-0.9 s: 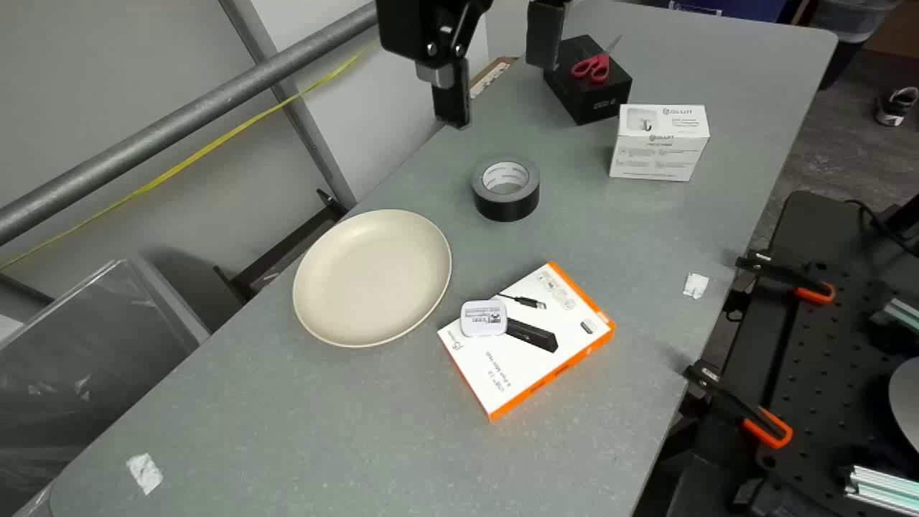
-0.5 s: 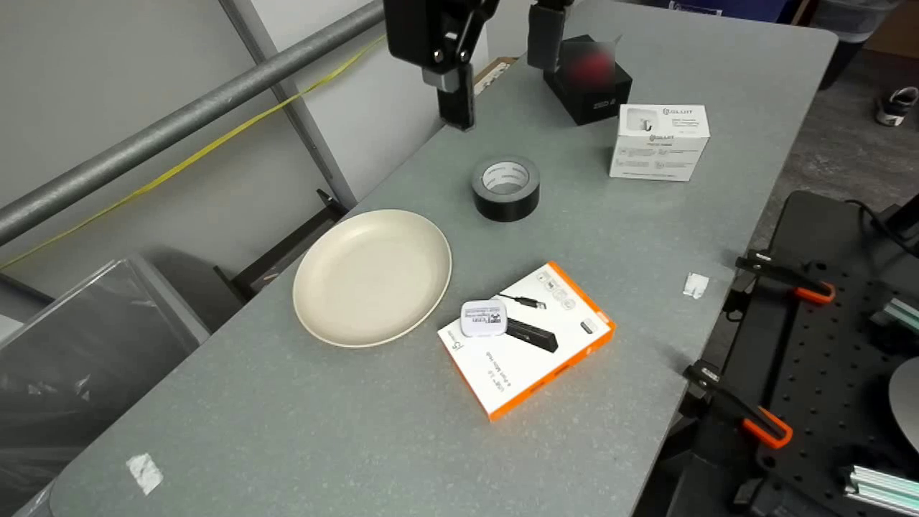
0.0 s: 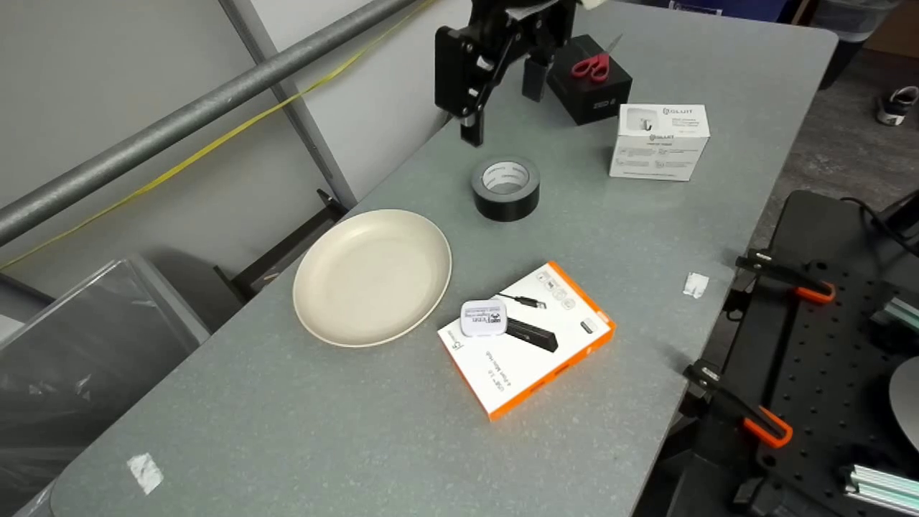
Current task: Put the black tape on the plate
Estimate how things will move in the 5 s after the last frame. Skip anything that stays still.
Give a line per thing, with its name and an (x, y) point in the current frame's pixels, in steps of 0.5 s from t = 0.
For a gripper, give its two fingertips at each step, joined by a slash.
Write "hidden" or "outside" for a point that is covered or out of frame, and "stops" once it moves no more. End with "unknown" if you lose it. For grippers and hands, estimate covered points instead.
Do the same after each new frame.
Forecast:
black tape roll: (505, 188) (505, 188) (505, 188) (505, 188) (505, 188) (498, 189) (477, 191) (450, 198) (424, 207) (403, 233) (383, 259)
black robot gripper: (474, 144)/(531, 99) (477, 145)/(531, 107) (479, 167)/(529, 131) (482, 200)/(525, 166) (471, 212)/(507, 183) (467, 208)/(485, 193) (449, 208)/(459, 199) (421, 216)/(431, 207) (394, 226)/(404, 217) (375, 250)/(385, 242) (355, 275)/(366, 266)

